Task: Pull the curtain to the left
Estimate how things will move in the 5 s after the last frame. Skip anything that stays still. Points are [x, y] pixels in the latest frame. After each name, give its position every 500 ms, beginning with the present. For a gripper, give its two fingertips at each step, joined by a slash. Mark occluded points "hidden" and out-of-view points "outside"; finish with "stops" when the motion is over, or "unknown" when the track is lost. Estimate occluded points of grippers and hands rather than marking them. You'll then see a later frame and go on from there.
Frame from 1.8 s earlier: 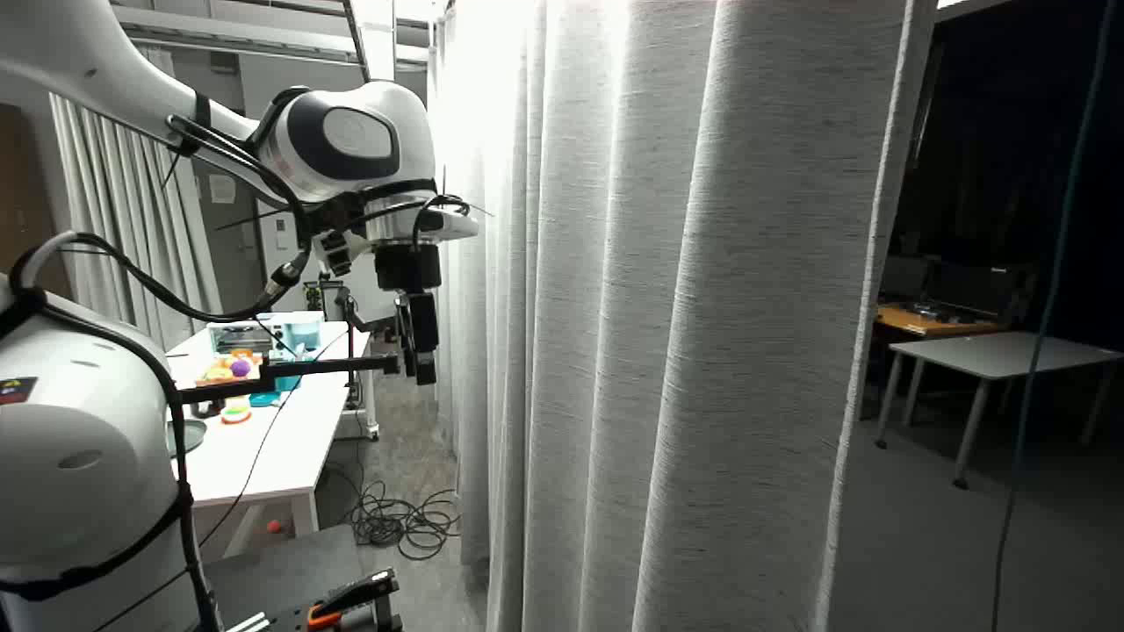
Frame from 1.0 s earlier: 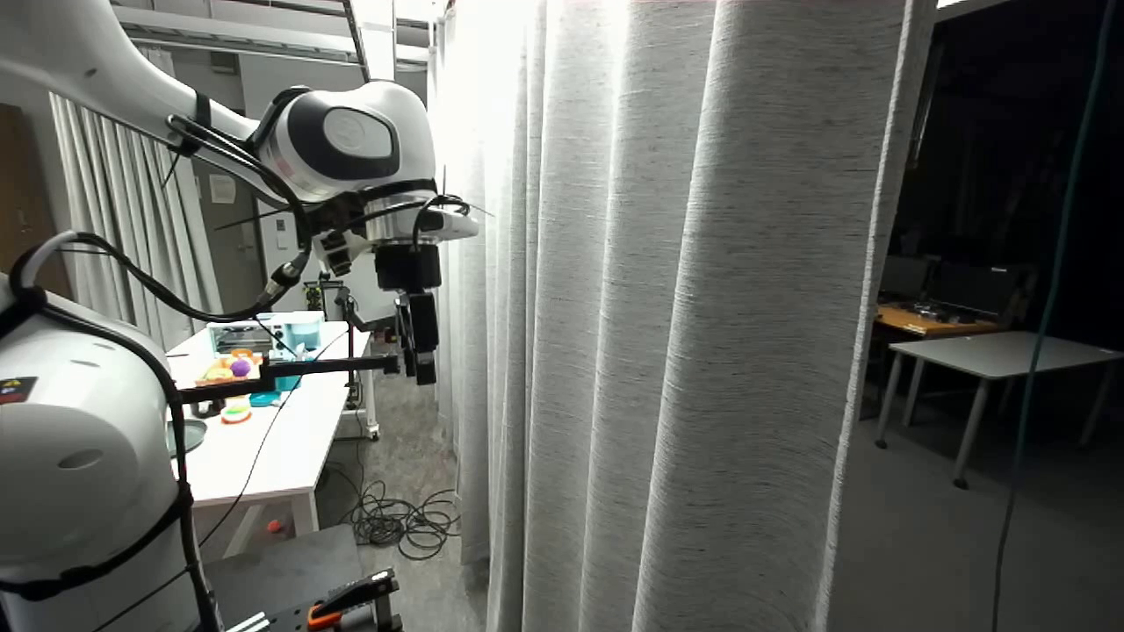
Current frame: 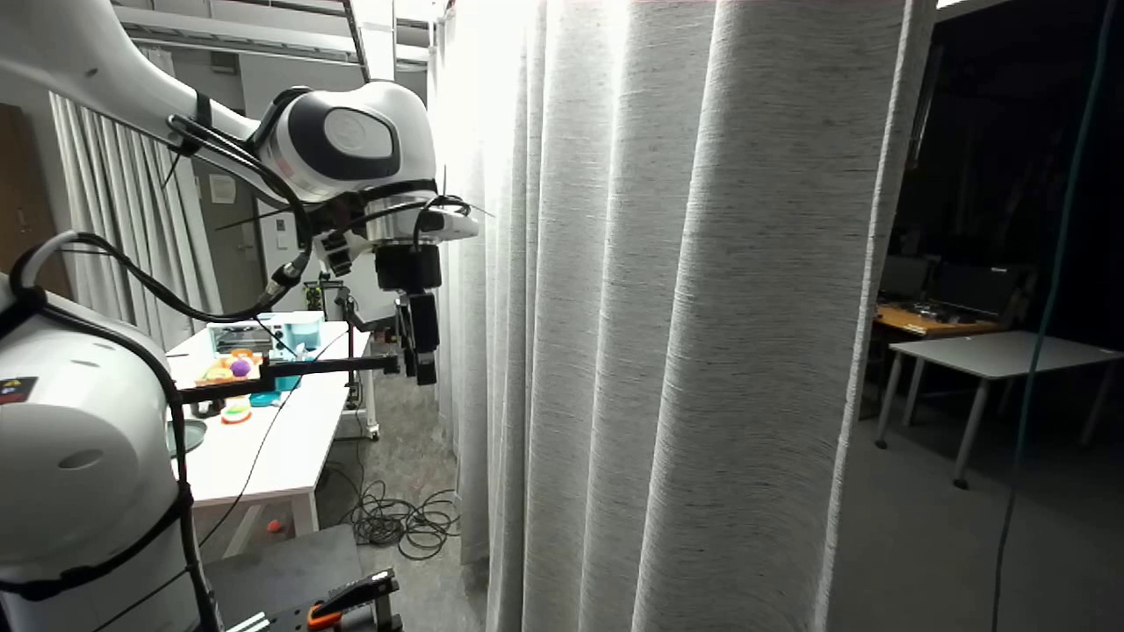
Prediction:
gripper: [428, 381]/[417, 375] [434, 388]/[424, 379] [467, 400]/[465, 384] [497, 404]/[510, 387] [511, 403]/[526, 380] [523, 423]/[544, 401] [579, 435]/[601, 411] [644, 419]/[663, 398] [688, 422]/[705, 404] [712, 424]/[730, 406] [712, 434]/[728, 413]

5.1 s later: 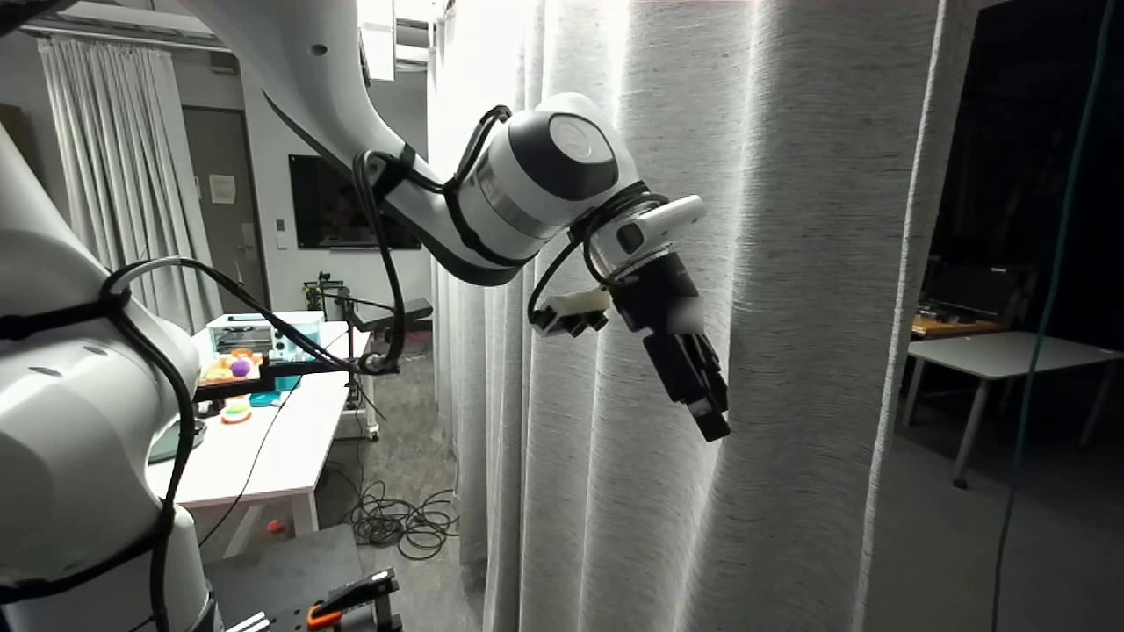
light gray curtain: [685, 305] [680, 305] [676, 305] [678, 305] [674, 305] [640, 305] [605, 305] [584, 303] [561, 302] [542, 303] [537, 303]
gripper: [721, 434]/[727, 409] [754, 446]/[727, 406] [741, 430]/[695, 399] [761, 425]/[734, 410] [753, 420]/[752, 419] [717, 399]/[716, 399] [659, 356]/[658, 356] [634, 323]/[634, 323] [598, 304]/[597, 305] [547, 299]/[546, 299] [558, 301]/[557, 301]

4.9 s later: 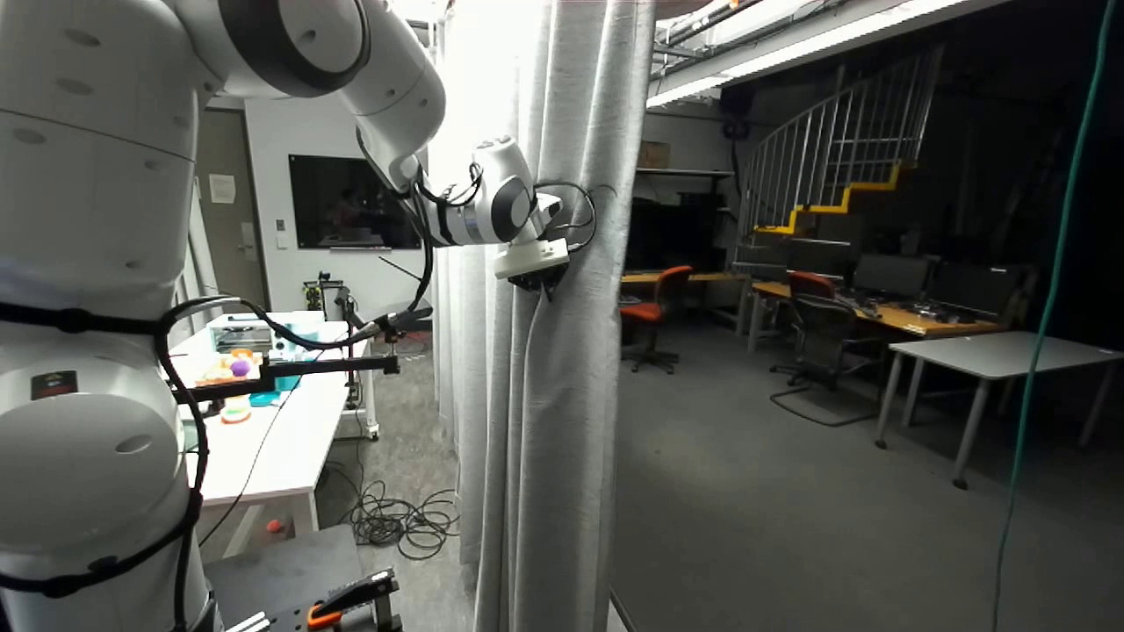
light gray curtain: [537, 302] [535, 304] [516, 304] [495, 306] [502, 303] [528, 303] [547, 306] [559, 308] [562, 308] [544, 305] [526, 301]
gripper: [549, 298]/[549, 298] [564, 302]/[563, 302] [498, 288]/[497, 288] [481, 284]/[480, 284] [503, 290]/[502, 290] [545, 308]/[545, 308] [581, 323]/[580, 323] [603, 368]/[583, 370] [624, 401]/[576, 399] [635, 419]/[581, 413] [653, 412]/[598, 404]

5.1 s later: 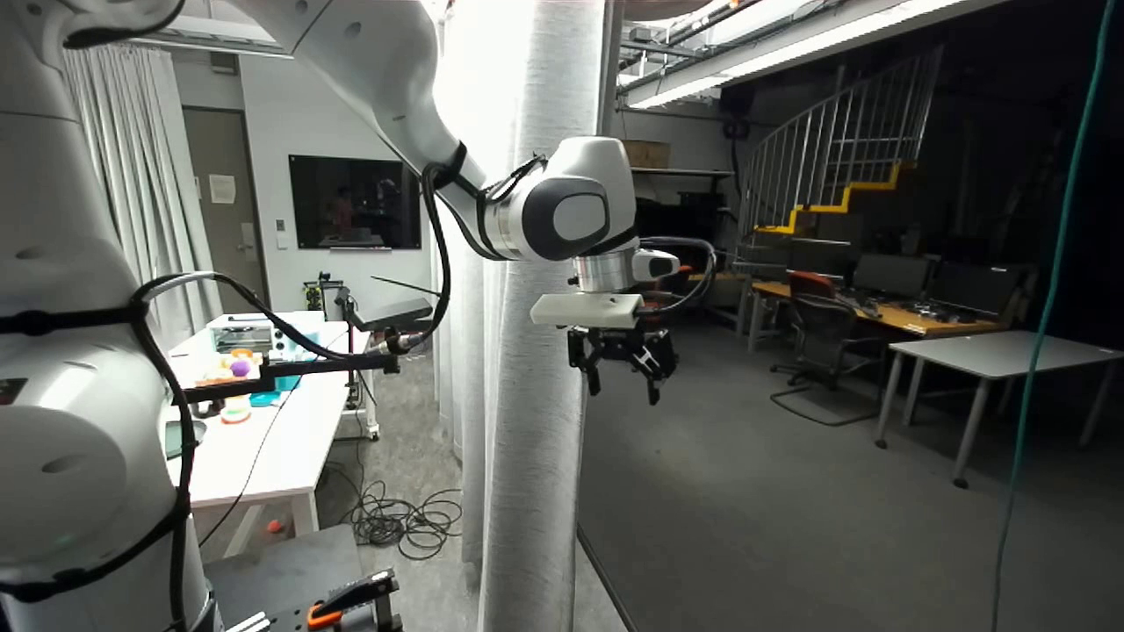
light gray curtain: [522, 300] [531, 303] stops
gripper: [653, 402]/[598, 395] [649, 360]/[597, 356] [652, 375]/[600, 370] [648, 382]/[596, 376] [650, 352]/[599, 352] [672, 337]/[621, 341] [662, 336]/[613, 338] [647, 316]/[608, 313] [647, 324]/[636, 322] [647, 333]/[645, 333] [620, 326]/[618, 326]

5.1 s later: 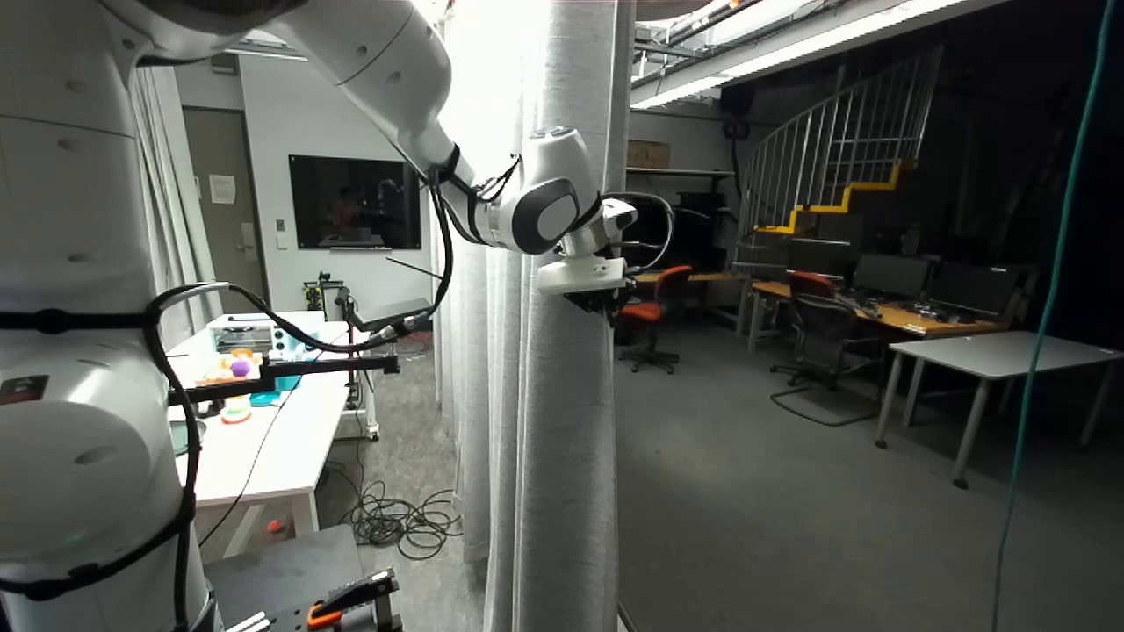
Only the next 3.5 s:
light gray curtain: [534, 305] [519, 304] [506, 304] [485, 308] [457, 312] [452, 312] [467, 315] [478, 316]
gripper: [613, 324]/[612, 324] [567, 303]/[566, 304] [523, 285]/[522, 285] [463, 265]/[462, 266] [421, 247]/[420, 248] [405, 246]/[404, 246] [411, 250]/[410, 250] [417, 251]/[416, 252]

